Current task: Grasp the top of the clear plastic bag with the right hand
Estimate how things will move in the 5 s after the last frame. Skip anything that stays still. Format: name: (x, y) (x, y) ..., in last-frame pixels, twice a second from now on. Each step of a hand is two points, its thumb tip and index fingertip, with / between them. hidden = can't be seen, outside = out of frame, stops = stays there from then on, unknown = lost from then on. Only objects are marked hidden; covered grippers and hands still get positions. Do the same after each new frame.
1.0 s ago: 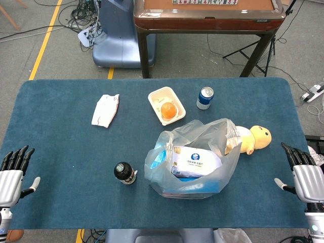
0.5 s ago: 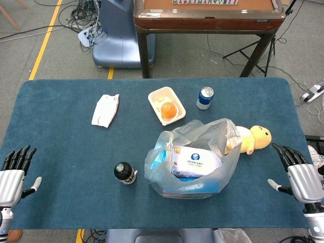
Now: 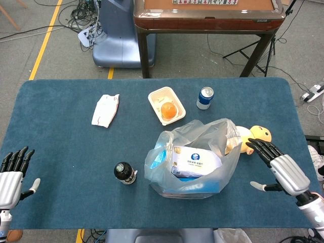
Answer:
clear plastic bag with groceries: (192, 159) (193, 160) (189, 161) (186, 163) (185, 164) (184, 163) (183, 162) (181, 162) (181, 160) (184, 157) (185, 154)
left robot hand: (38, 179)/(34, 150) (37, 180)/(32, 151) (37, 181)/(32, 151) (36, 182)/(31, 152) (36, 182)/(30, 153) (35, 182)/(30, 153) (36, 183)/(31, 153) (36, 183)/(30, 154) (36, 184)/(30, 155) stops
right robot hand: (251, 183)/(247, 143) (235, 186)/(226, 142) (220, 187)/(202, 144) (205, 197)/(180, 157) (193, 199)/(164, 160) (183, 196)/(155, 153) (177, 192)/(150, 147) (168, 187)/(141, 142) (167, 175)/(140, 141) (180, 142)/(153, 134) (177, 121)/(167, 135)

